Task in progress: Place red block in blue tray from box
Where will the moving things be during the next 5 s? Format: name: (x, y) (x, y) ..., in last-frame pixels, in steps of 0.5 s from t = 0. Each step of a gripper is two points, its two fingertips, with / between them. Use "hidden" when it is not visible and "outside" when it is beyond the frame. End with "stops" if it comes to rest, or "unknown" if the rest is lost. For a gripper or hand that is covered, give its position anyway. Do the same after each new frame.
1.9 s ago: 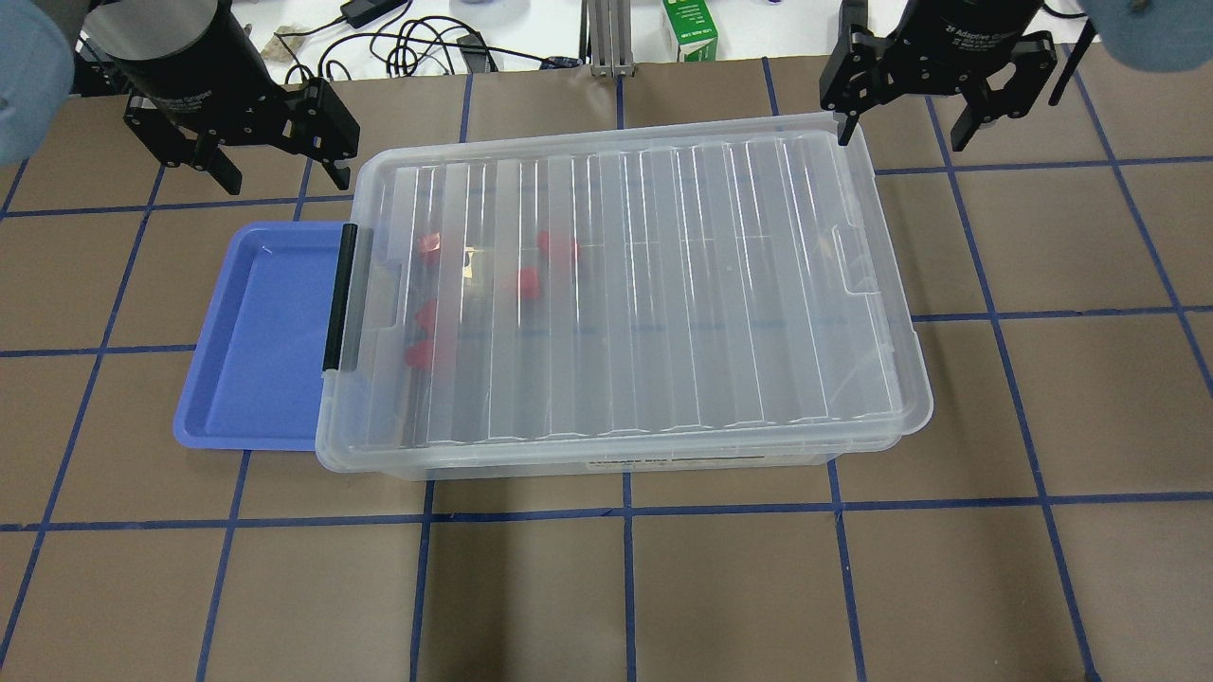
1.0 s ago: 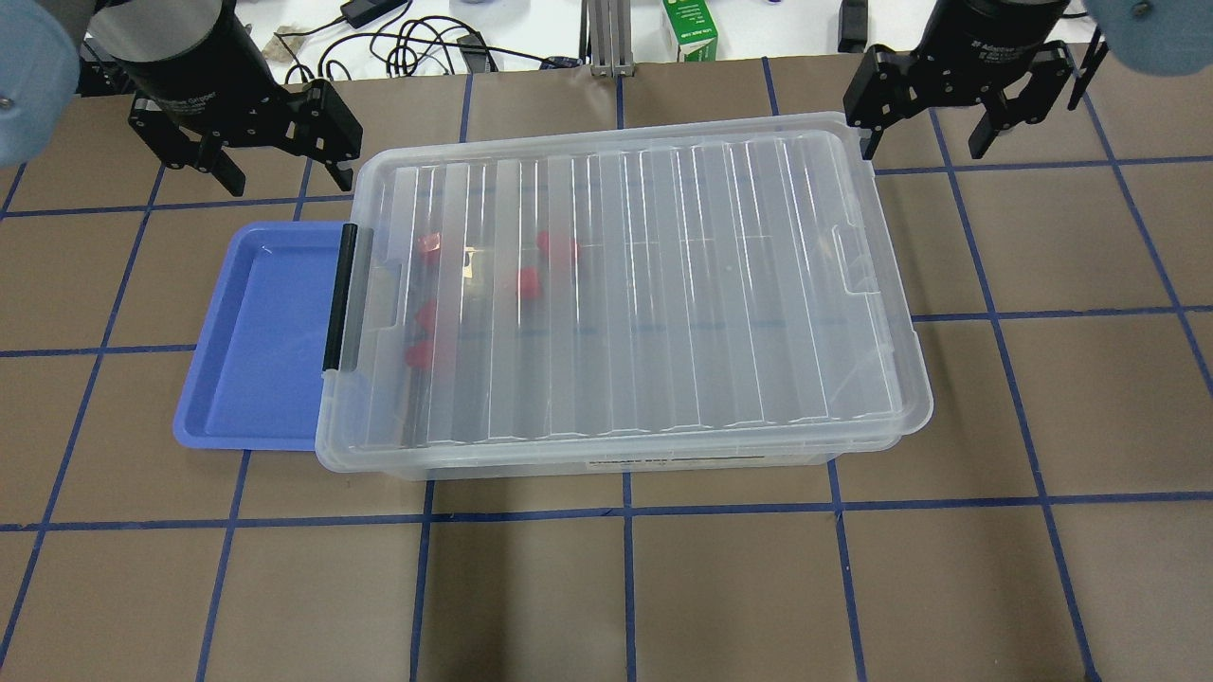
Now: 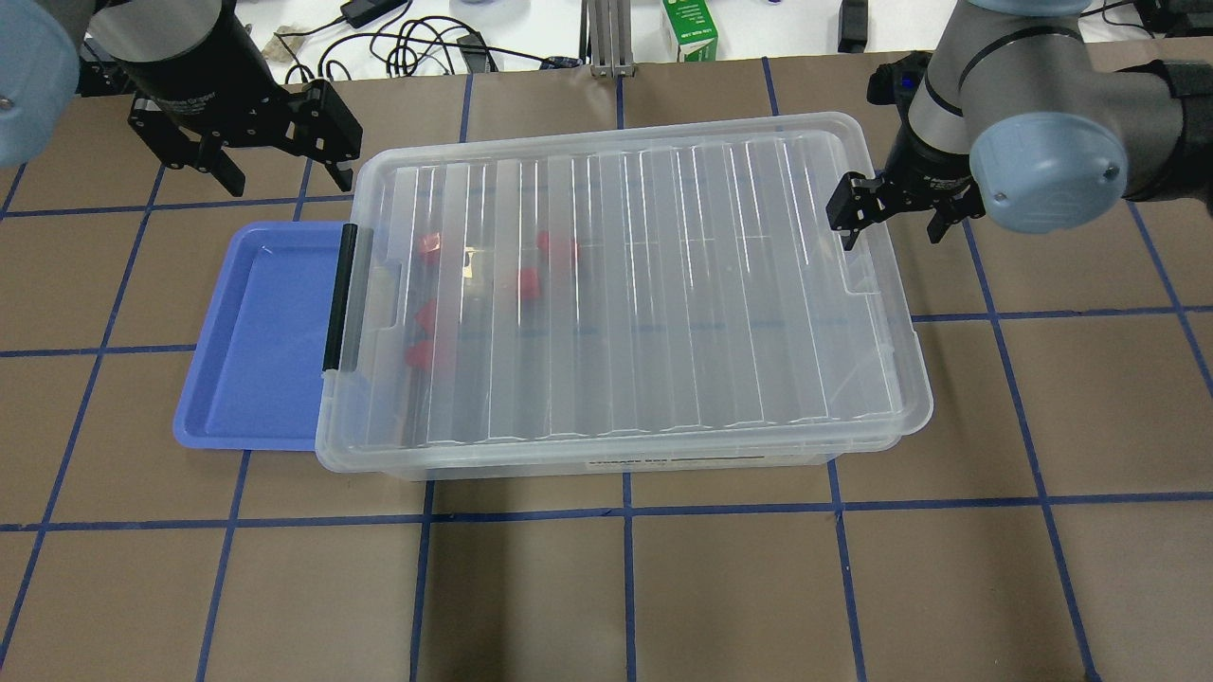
clear plastic box lid: (625, 288) (654, 286) (682, 285) (715, 283) (748, 282) (779, 280) (810, 279) (824, 278) stops
robot's left gripper: (245, 188)/(344, 183) (246, 189)/(345, 183) (252, 191)/(350, 185) (253, 191)/(351, 186) (257, 192)/(354, 186) (272, 194)/(368, 189) (289, 202)/(384, 197) (314, 213)/(408, 208) (371, 246)/(455, 242) (409, 286)/(483, 280) (435, 298)/(503, 287)
robot's right gripper: (849, 242)/(928, 236) (870, 237)/(950, 232) (919, 230)/(999, 226) (978, 228)/(1058, 224) (1021, 224)/(1103, 219) (1042, 223)/(1125, 219) (1058, 225)/(1142, 223) (1075, 227)/(1160, 227) (1076, 219)/(1162, 219) (1114, 160)/(1211, 159) (1176, 134)/outside

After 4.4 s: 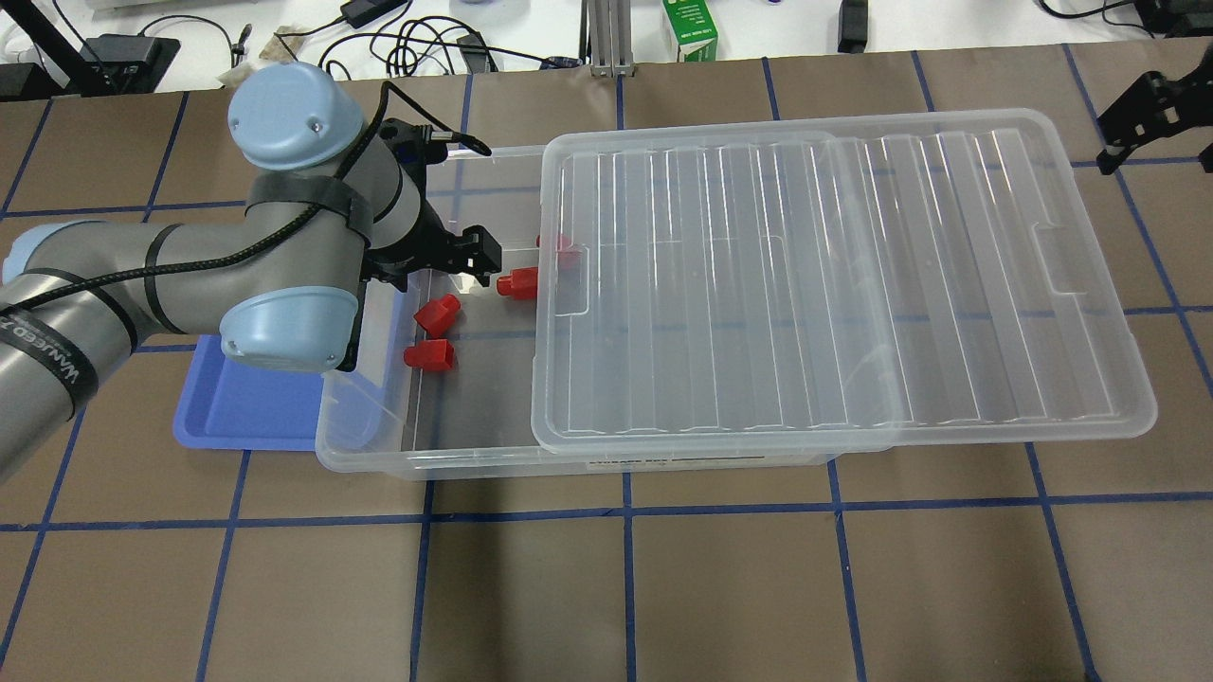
robot's left gripper: (409, 281)/(483, 276) (432, 298)/(501, 287) (456, 300)/(519, 284) (464, 300)/(525, 284) (477, 300)/(536, 282) (486, 299)/(544, 280) (488, 294)/(545, 276) (489, 286)/(545, 270) (499, 287)/(540, 275) (499, 282)/(538, 271) (486, 270)/(527, 258)
robot's right gripper: (1106, 167)/(1201, 165) (1173, 134)/outside (1114, 126)/outside (918, 132)/(1033, 142) (841, 139)/(951, 149) stops

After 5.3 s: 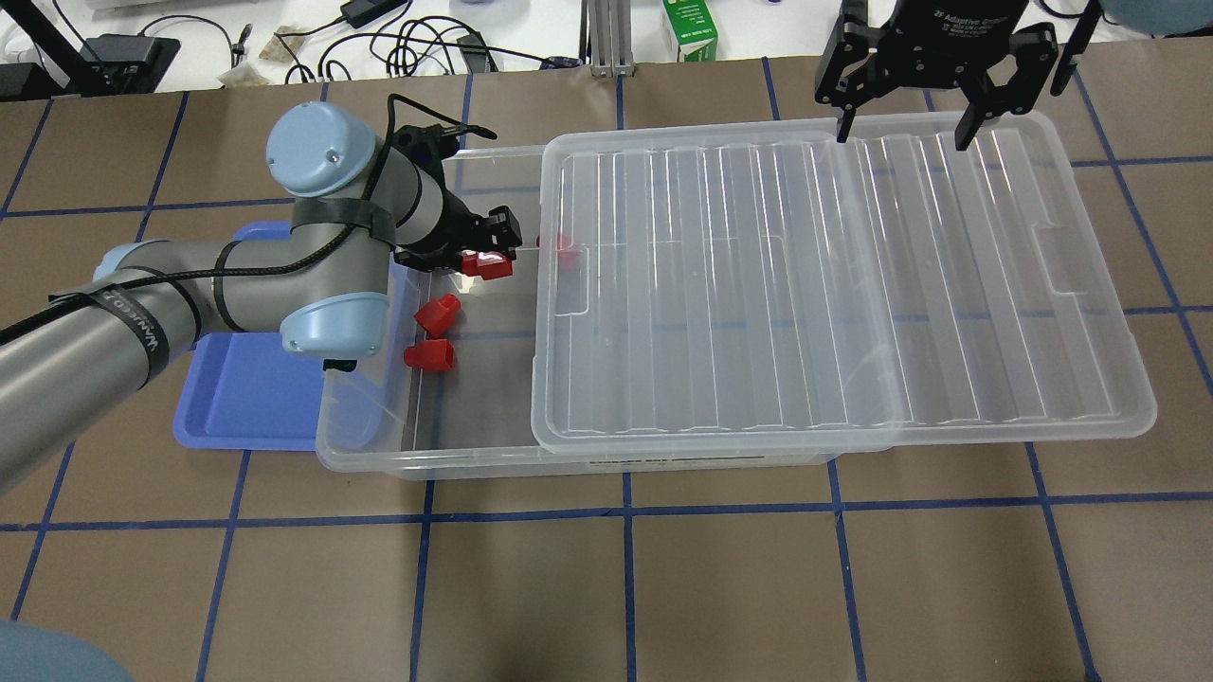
clear plastic box lid: (824, 278) (824, 278) (824, 278) (824, 278) (824, 278) (824, 278) (824, 278) (824, 278) (824, 278) (818, 278) (778, 280)
red block: (487, 263) (388, 273) (289, 282) (219, 295) (247, 319) (276, 342) stops
robot's left gripper: (467, 265)/(510, 252) (385, 248)/(435, 239) (227, 255)/(280, 247) (210, 298)/(254, 288) (255, 323)/(293, 314) (248, 324)/(300, 311) (199, 276)/(262, 259) (195, 231)/(276, 221) (238, 212)/(335, 209) (242, 206)/(341, 202) (236, 193)/(334, 188)
robot's right gripper: (845, 135)/(954, 143) (845, 135)/(954, 143) (848, 134)/(956, 142) (957, 107)/(1068, 107) (1176, 111)/outside outside (1170, 162)/outside (1125, 206)/(1205, 198) (1110, 236)/(1188, 232) (1096, 242)/(1174, 240) (1055, 236)/(1135, 236)

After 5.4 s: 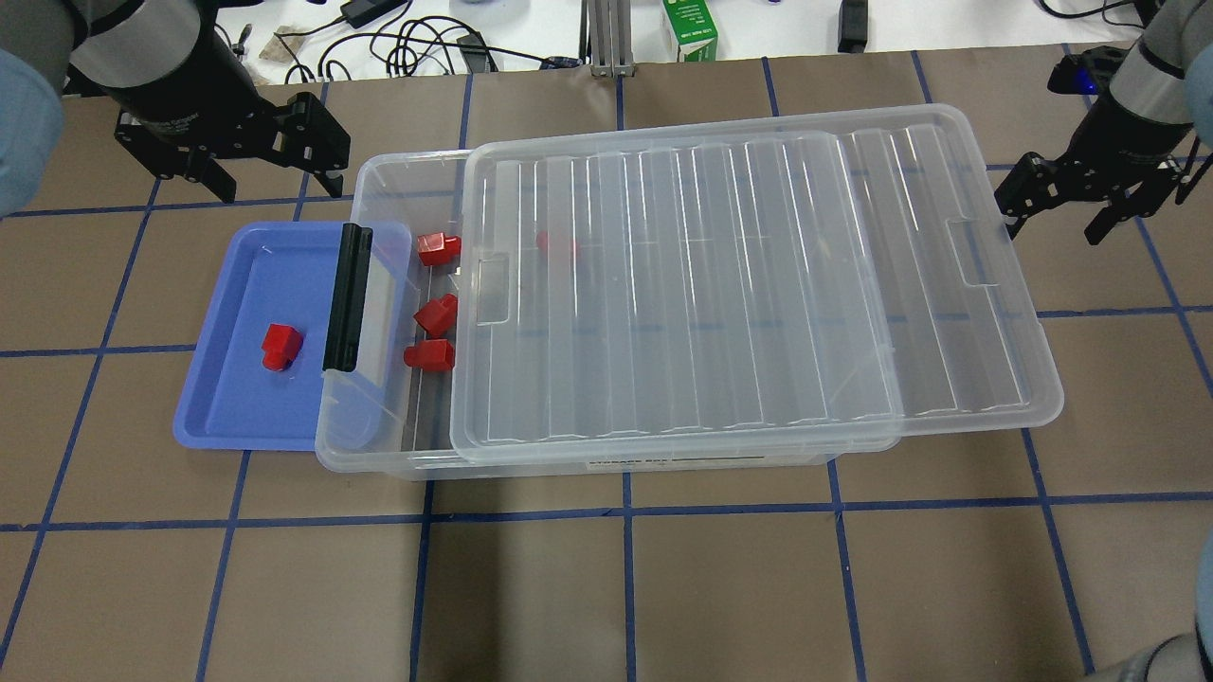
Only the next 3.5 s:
clear plastic box lid: (739, 282) (683, 284) (641, 286) (621, 288) stops
robot's right gripper: (1009, 236)/(1090, 238) (951, 229)/(1032, 233) (909, 228)/(990, 233) (884, 227)/(965, 230) (909, 180)/(995, 179) (935, 151)/(1035, 149) (895, 167)/(1000, 171) (829, 174)/(931, 180)

